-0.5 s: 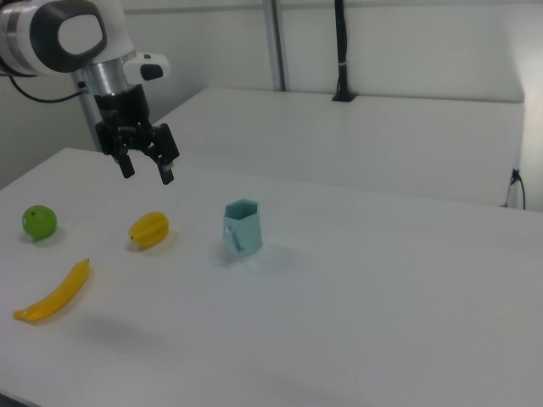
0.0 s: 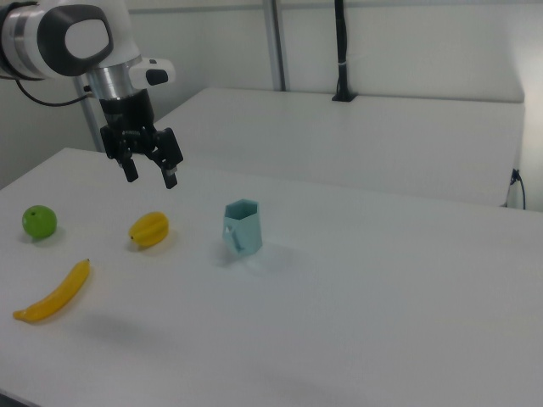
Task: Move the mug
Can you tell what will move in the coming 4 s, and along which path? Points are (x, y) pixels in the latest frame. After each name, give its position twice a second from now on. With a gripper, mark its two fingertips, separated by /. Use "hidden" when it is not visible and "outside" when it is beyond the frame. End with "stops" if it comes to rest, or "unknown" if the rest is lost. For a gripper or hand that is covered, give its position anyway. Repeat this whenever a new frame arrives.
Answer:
light blue hexagonal mug: (243, 227) (243, 227) (243, 227) (243, 227) (232, 230) (221, 232) (210, 241) (198, 257) (193, 264)
gripper: (172, 187)/(136, 181) (198, 192)/(164, 186) (227, 225)/(195, 219) (240, 243)/(214, 238) (236, 244)/(227, 242) (229, 243)/(221, 240) (189, 266)/(182, 263) (182, 284)/(171, 280) (186, 261)/(158, 252)

